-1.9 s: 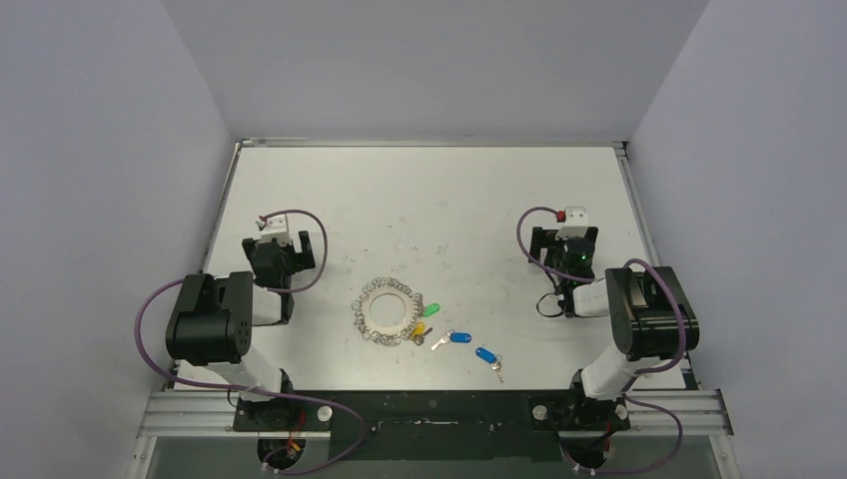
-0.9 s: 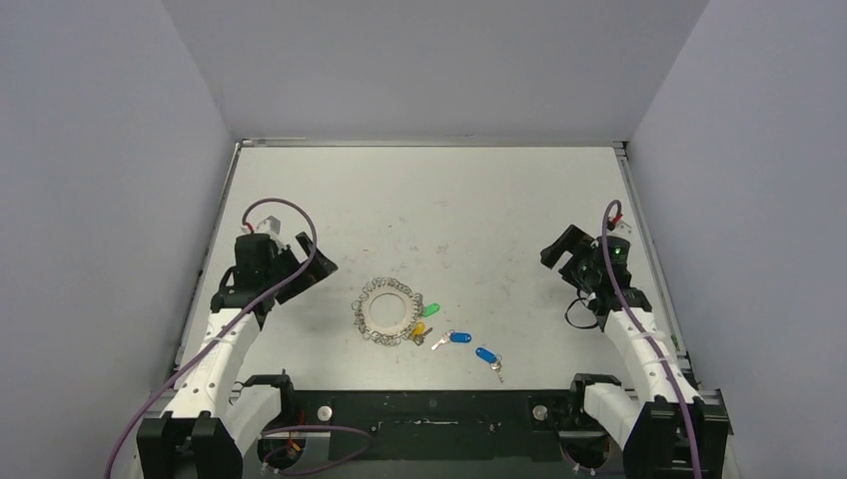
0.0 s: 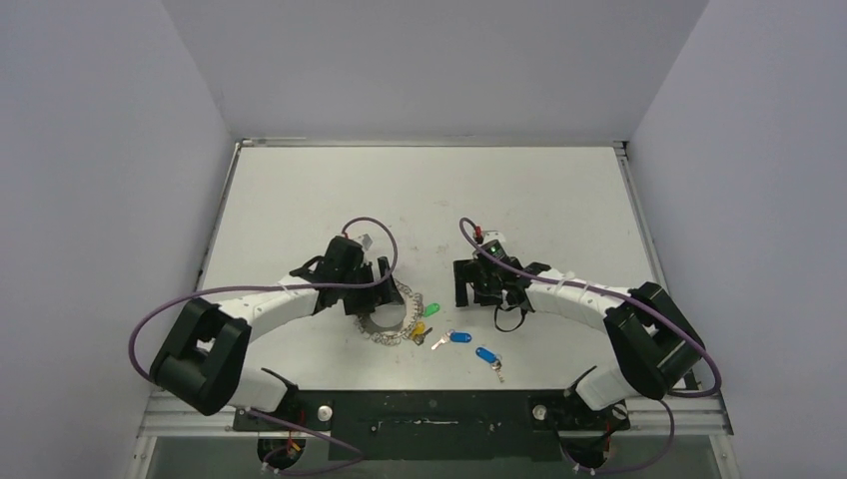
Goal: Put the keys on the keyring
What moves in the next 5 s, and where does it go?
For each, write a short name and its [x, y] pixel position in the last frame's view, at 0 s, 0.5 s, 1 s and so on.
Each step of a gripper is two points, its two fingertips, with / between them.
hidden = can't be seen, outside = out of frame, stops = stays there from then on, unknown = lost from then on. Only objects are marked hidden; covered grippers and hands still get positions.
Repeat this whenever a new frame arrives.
metal keyring disc with small rings: [388, 311] [403, 298] [411, 290] [410, 290] [405, 291] stops
key with green tag: [429, 311] [441, 305] [449, 303] [449, 305] [443, 311] [440, 315] stops
robot's left gripper: [374, 308]/[402, 300] [411, 285]/[437, 282] [405, 285]/[429, 282] [345, 298]/[362, 288] [353, 308]/[370, 298] [351, 302]/[368, 293] [345, 292]/[361, 285] [349, 305]/[366, 297] [356, 312]/[372, 303] [357, 310]/[372, 301] [363, 311]/[377, 303]
robot's right gripper: [457, 299]/[494, 295] [473, 297]/[509, 298] [466, 293]/[497, 294] [425, 288]/[446, 287] [415, 294]/[439, 293] [417, 302]/[438, 295] [410, 302]/[423, 295] [405, 305]/[413, 301] stops

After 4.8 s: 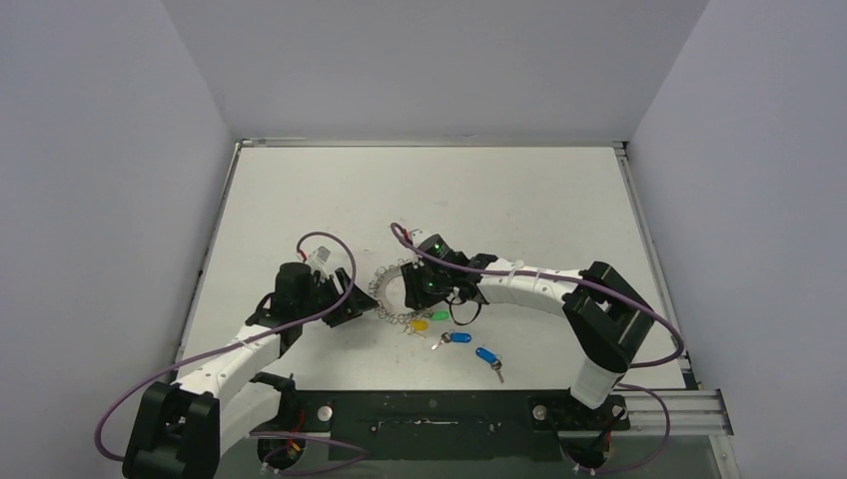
metal keyring disc with small rings: [401, 291] [404, 298] [403, 299] [402, 299] [393, 302] [396, 302] [396, 302] [396, 302] [396, 302] [395, 302] [397, 309]
key with green tag: [438, 316] [439, 320] [439, 322] [437, 323] [406, 341] [395, 344] [394, 344] [394, 344] [394, 344] [391, 345] [399, 353]
key with yellow tag: [418, 327] [410, 337] [409, 337] [409, 337] [381, 335] [363, 330] stops
robot's left gripper: [361, 310]/[376, 302] [363, 310]/[377, 302] [359, 311]/[374, 304] [361, 315]/[372, 310] [360, 287]/[370, 283] [349, 302]/[362, 298] [355, 321]/[365, 315] [354, 317]/[365, 312] [355, 319]/[365, 313] [355, 320]/[366, 314] [353, 306]/[364, 301]
robot's right gripper: [407, 304]/[415, 301] [398, 325]/[405, 320] [424, 282]/[444, 280] [421, 305]/[433, 304] [395, 334]/[405, 333] [418, 291]/[438, 290] [420, 309]/[440, 306] [416, 290]/[431, 286] [421, 292]/[431, 290] [423, 291]/[425, 290] [420, 280]/[423, 279]

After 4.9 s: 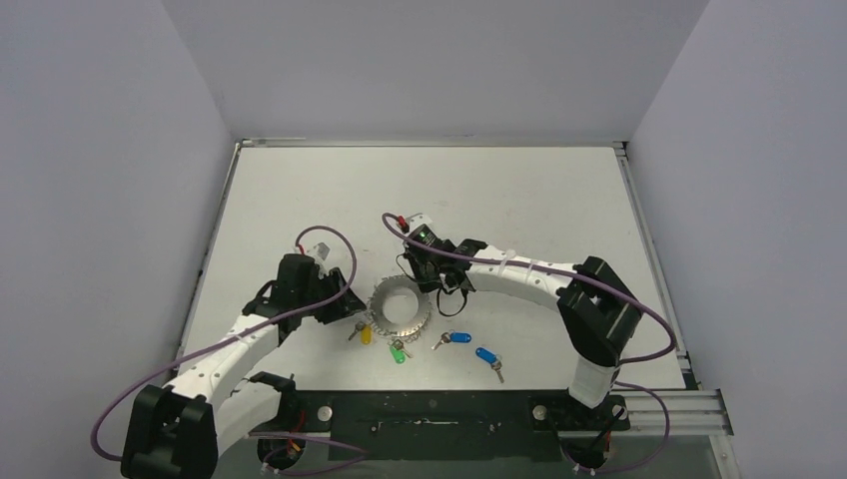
metal keyring disc with small rings: [398, 307] [387, 320] [388, 324] [391, 325] [392, 326] [393, 324] [396, 311] [409, 287] [415, 291] [415, 308] [407, 297]
key with green tag: [398, 352] [401, 361] [403, 364] [406, 365] [406, 365] [406, 365] [405, 364] hidden hidden hidden [435, 291]
key with yellow tag: [363, 333] [351, 337] [351, 344] [355, 353] [356, 355] [358, 355] [361, 355] hidden hidden [413, 327] [414, 309]
robot's left gripper: [353, 310]/[364, 306] [351, 293]/[362, 289] [355, 298]/[365, 294] [356, 299]/[365, 296] [356, 300]/[365, 296] [356, 300]/[365, 296] [355, 298]/[365, 295] [353, 284]/[363, 282] [353, 266]/[362, 269] [366, 280]/[375, 292] [376, 261]/[387, 276]
robot's right gripper: [422, 283]/[424, 282] [406, 289]/[408, 287] [404, 297]/[415, 292] [405, 295]/[414, 291] [409, 297]/[416, 294] [412, 296]/[414, 295] [400, 291]/[402, 289] [401, 270]/[403, 268] [403, 290]/[404, 288] [403, 303]/[404, 301] [404, 270]/[405, 267]

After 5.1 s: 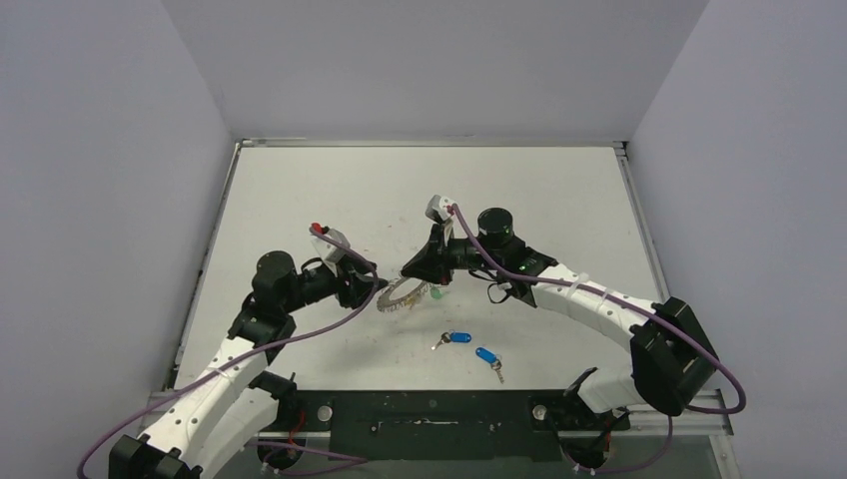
metal keyring disc with small rings: [404, 291] [405, 311] [408, 317] stops
key with green tag: [435, 291] [421, 310] stops
key with yellow tag: [414, 302] [409, 308] [401, 314] stops
robot's left gripper: [376, 265]/[387, 279] [390, 278]/[397, 294] [400, 285]/[404, 296] [401, 287]/[405, 298] [403, 289]/[406, 300] [405, 296]/[406, 299] [401, 298]/[402, 301] [400, 298]/[401, 300] [400, 298]/[401, 301] [400, 299]/[401, 302] [397, 292]/[400, 300]
robot's right gripper: [402, 271]/[403, 269] [405, 285]/[405, 282] [404, 293]/[404, 291] [403, 294]/[403, 292] [402, 298]/[402, 295] [401, 299]/[402, 296] [400, 298]/[404, 285] [414, 306]/[417, 293] [403, 301]/[404, 291] [403, 301]/[403, 299] [405, 304]/[405, 301]

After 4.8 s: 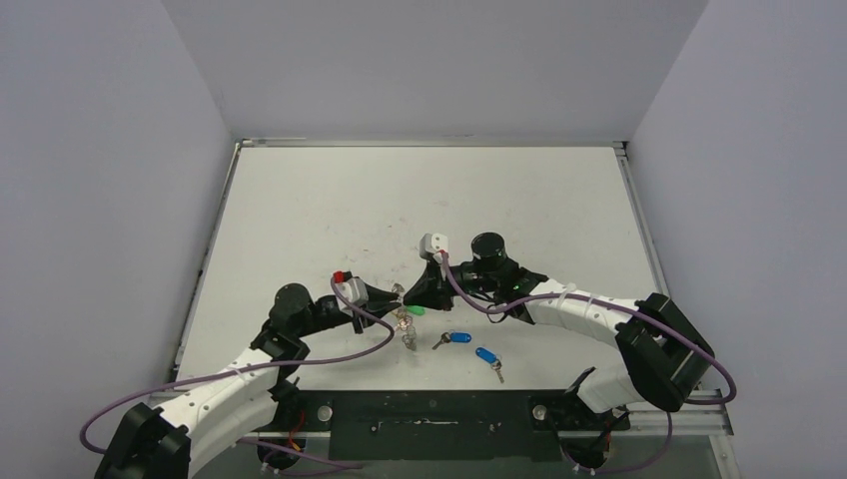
key with blue tag: [453, 340] [453, 340] [453, 340] [453, 340] [453, 340] [453, 340] [453, 340] [453, 340] [450, 338] [444, 314] [429, 311]
robot's right gripper: [403, 301]/[403, 298] [404, 304]/[405, 302] [404, 304]/[404, 302] [404, 310]/[408, 285] [432, 292]/[455, 259] [461, 311]/[494, 302] [455, 328]/[469, 326] [451, 328]/[457, 327] [450, 330]/[452, 330] [447, 309]/[449, 308] [427, 302]/[428, 300]

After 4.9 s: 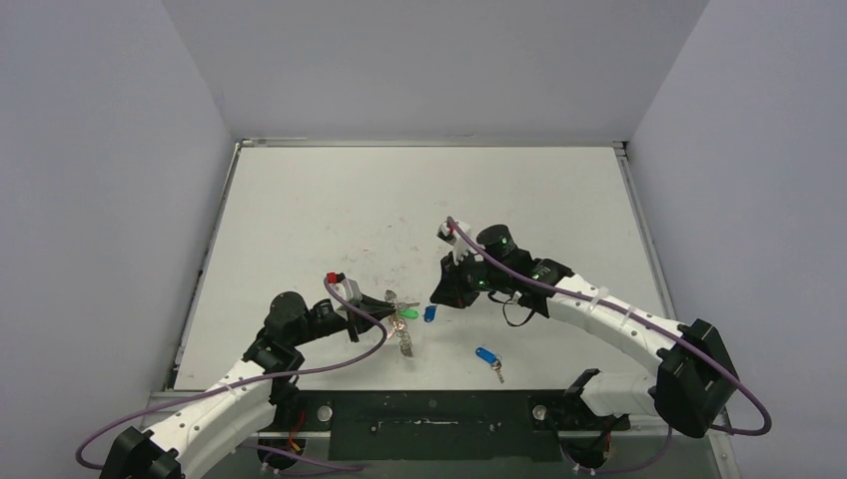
key with blue tag: [430, 311] [420, 314] [409, 316] [406, 315] [406, 316] [405, 317] hidden hidden hidden [406, 324] [405, 324]
robot's right gripper: [432, 299]/[433, 298] [409, 318]/[410, 316] [407, 307]/[408, 305] [403, 303]/[403, 301] [398, 305]/[399, 303] [401, 304]/[402, 302] [402, 310]/[416, 285] [412, 322]/[420, 290] [400, 327]/[400, 305] [398, 316]/[398, 312] [398, 318]/[398, 315]

